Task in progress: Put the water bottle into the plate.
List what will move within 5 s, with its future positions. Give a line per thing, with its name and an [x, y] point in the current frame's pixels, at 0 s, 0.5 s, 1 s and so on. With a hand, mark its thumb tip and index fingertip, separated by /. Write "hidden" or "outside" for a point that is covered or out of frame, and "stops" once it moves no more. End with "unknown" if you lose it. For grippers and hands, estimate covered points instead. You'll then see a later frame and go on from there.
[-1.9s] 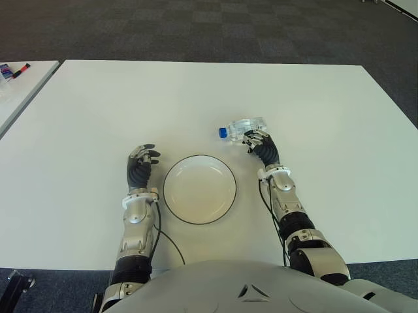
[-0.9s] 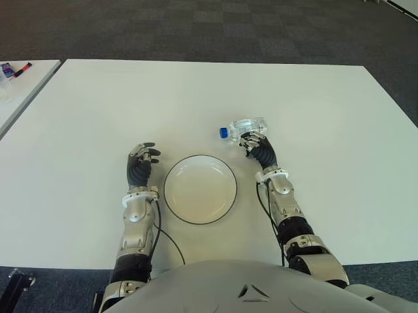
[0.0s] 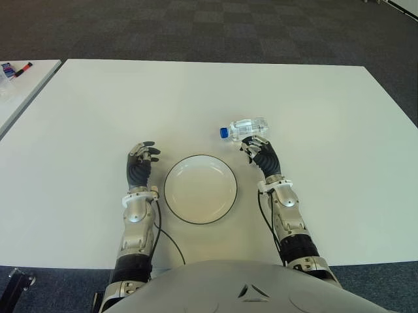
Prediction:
right robot hand: [241, 147]/[242, 141] [244, 144]/[246, 138] [251, 132]/[251, 127] [259, 117]/[261, 110] [263, 121]/[262, 117] [255, 132]/[261, 107] [247, 143]/[261, 96] [246, 143]/[261, 96] [246, 142]/[262, 96] [244, 141]/[259, 96] [243, 134]/[255, 91]

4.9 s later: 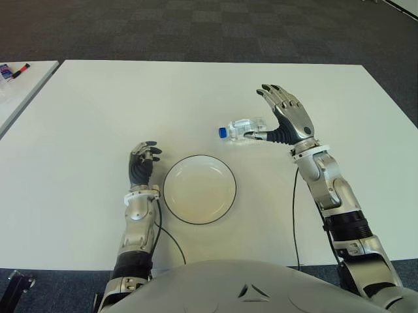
right robot hand: [244, 135]/[257, 91] [240, 129]/[249, 88] [237, 125]/[244, 86] [235, 123]/[240, 86] [233, 124]/[235, 89] [231, 125]/[232, 90] [229, 124]/[231, 90] [228, 125]/[229, 92] [228, 126]/[230, 94] stops

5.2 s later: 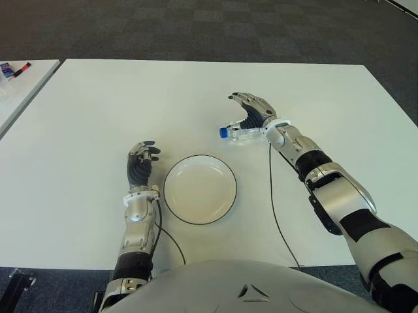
right robot hand: [227, 127]/[229, 97] [227, 130]/[229, 99] [227, 132]/[230, 102] [227, 134]/[230, 105] [227, 136]/[230, 107] [227, 138]/[230, 108] [227, 142]/[231, 112] [229, 143]/[234, 113] stops

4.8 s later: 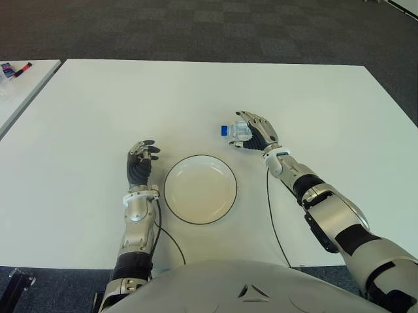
right robot hand: [229, 143]/[236, 113] [230, 144]/[236, 113] [230, 144]/[236, 114] [230, 143]/[235, 114] [230, 139]/[234, 113] [230, 136]/[235, 111] stops

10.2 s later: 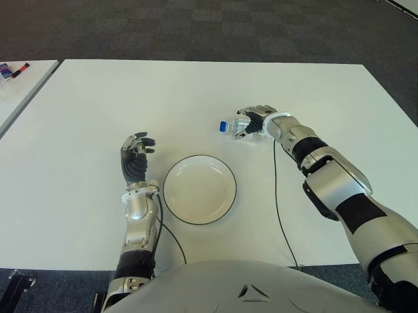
right robot hand: [235, 138]/[238, 113] [236, 138]/[242, 113] [236, 138]/[242, 114] [236, 138]/[243, 114] [237, 138]/[244, 115] [240, 139]/[247, 116] [242, 140]/[250, 117] [242, 140]/[250, 116] [242, 137]/[251, 114] [240, 134]/[251, 112] [238, 132]/[250, 111]

